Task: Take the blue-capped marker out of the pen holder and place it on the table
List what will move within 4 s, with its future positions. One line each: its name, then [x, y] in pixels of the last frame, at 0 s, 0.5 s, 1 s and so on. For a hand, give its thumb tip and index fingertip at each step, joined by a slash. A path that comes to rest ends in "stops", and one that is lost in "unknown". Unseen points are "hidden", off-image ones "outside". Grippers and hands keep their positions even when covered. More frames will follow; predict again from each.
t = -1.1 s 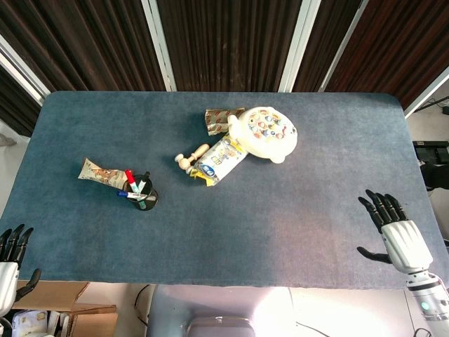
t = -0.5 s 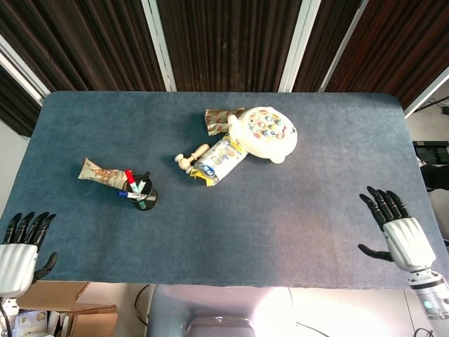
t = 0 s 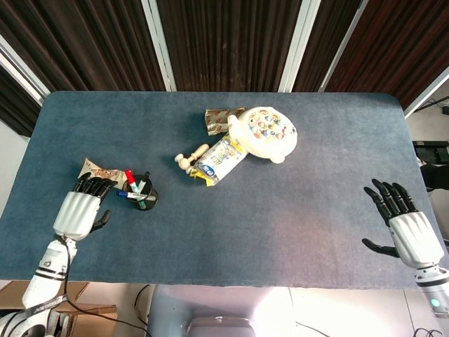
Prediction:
blue-capped marker: [135, 196] [135, 196] [135, 196] [135, 193] [133, 193] [145, 186] [167, 180] hidden [199, 194]
red-capped marker: [135, 189] [135, 189] [135, 189] [133, 189] [128, 195] stops
left robot hand: [109, 211]/[116, 183] [121, 201]/[126, 183] [126, 198]/[126, 186] [124, 196]/[124, 187] [126, 196]/[128, 186] [154, 189]/[158, 178] [183, 186]/[190, 173] [185, 194]/[196, 170] [182, 202]/[194, 166]
right robot hand: [363, 240]/[364, 187] [363, 242]/[364, 189] [363, 242]/[364, 190] [363, 242]/[365, 190] [363, 242]/[365, 190] [364, 243]/[366, 190] [367, 244]/[371, 191] [369, 245]/[374, 192] [371, 245]/[376, 192]

